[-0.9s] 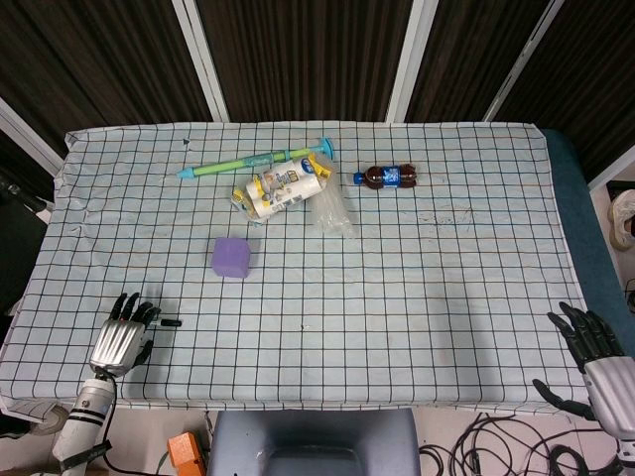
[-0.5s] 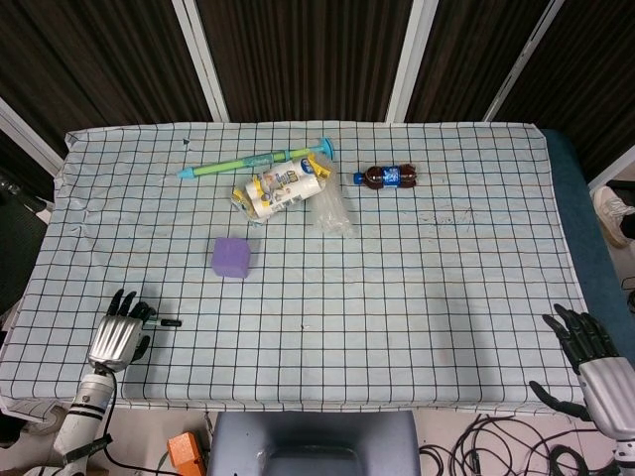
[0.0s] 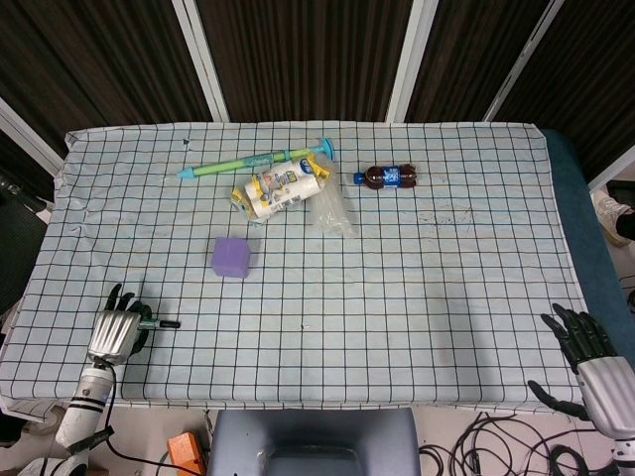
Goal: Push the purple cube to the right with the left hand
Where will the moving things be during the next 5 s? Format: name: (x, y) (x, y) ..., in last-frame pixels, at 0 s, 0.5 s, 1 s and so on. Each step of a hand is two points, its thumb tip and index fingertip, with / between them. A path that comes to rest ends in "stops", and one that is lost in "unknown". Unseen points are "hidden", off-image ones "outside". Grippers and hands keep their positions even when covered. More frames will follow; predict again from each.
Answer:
purple cube: (231, 258) (231, 258) (231, 258) (231, 258) (233, 258) (244, 259) (279, 265) (320, 276) (327, 281) stops
green marker with black cap: (157, 324) (159, 319) (148, 285) (148, 259) (171, 257) (200, 255) (239, 260) (280, 272) (262, 274) (193, 306) (190, 312)
pack of paper cups: (282, 188) (280, 189) (271, 191) stops
left robot hand: (145, 329)/(148, 313) (148, 326)/(148, 312) (140, 292)/(138, 279) (140, 266)/(138, 253) (164, 262)/(163, 250) (193, 260)/(193, 248) (232, 265)/(233, 253) (271, 276)/(274, 263) (252, 278)/(255, 265) (184, 313)/(185, 298) (175, 321)/(182, 284)
right robot hand: (529, 382)/(542, 315) (530, 381)/(544, 314) (529, 380)/(542, 313) (528, 375)/(542, 309) (528, 372)/(542, 307) (528, 374)/(542, 309) (528, 378)/(540, 312) (529, 380)/(541, 313) (528, 378)/(541, 312) (520, 379)/(529, 314) (518, 380)/(526, 315)

